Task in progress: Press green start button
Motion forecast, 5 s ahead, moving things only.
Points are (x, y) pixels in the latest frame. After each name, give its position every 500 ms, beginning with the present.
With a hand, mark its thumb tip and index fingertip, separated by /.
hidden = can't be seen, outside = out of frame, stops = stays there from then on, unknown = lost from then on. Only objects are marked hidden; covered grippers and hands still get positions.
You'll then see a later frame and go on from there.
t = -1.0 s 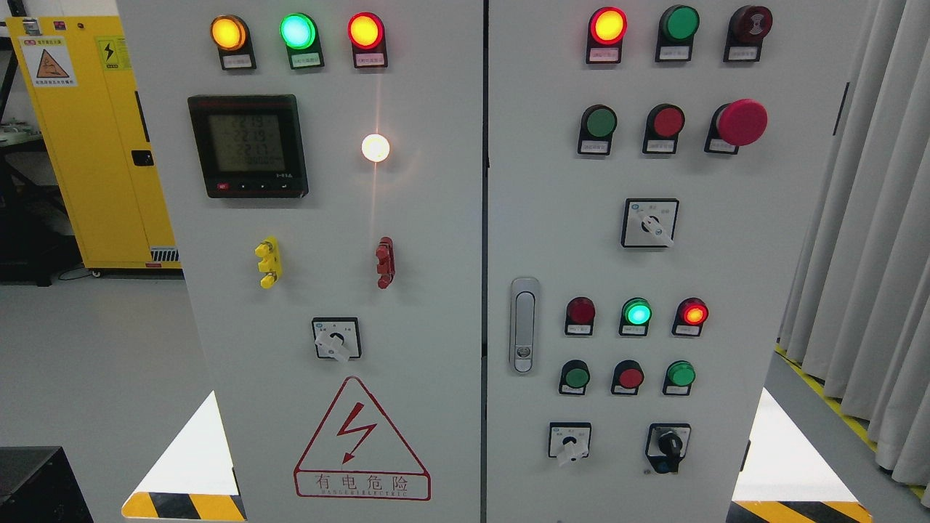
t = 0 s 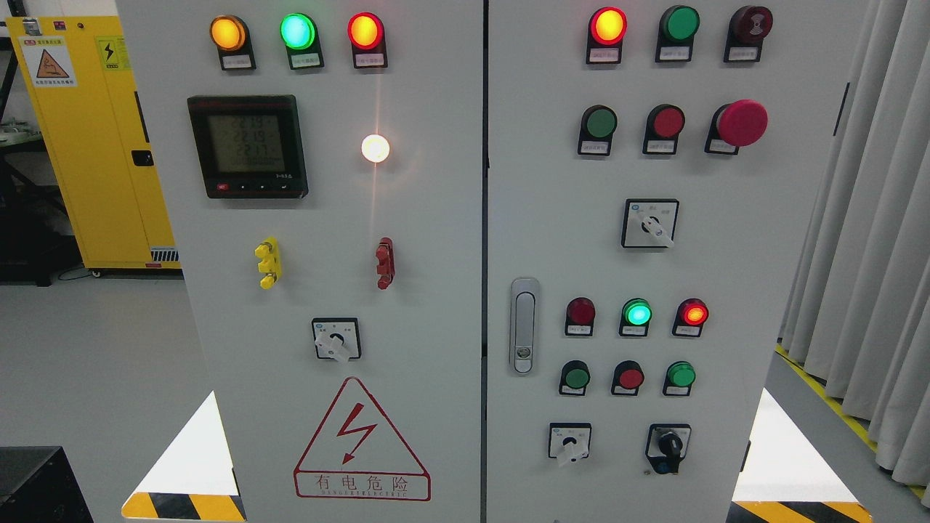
silver robot hand: outside outside (551, 518)/(545, 487) (558, 496)/(551, 450) (565, 473)/(557, 413) (573, 454)/(564, 383) (580, 453)/(572, 382) (581, 450)/(574, 381) stops

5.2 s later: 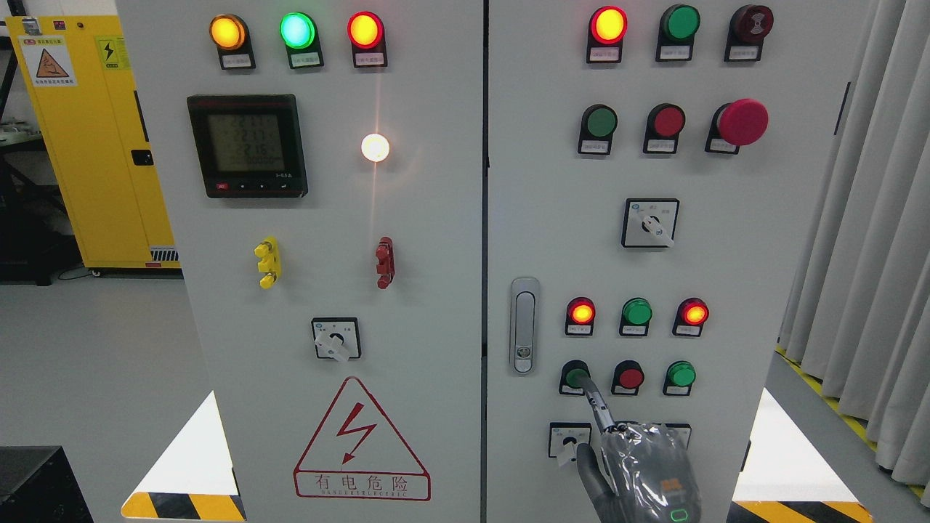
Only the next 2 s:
silver robot hand: (583, 445)/(577, 375) (587, 447)/(584, 376) (576, 460)/(581, 390) (566, 473)/(578, 404) (562, 478)/(577, 408)

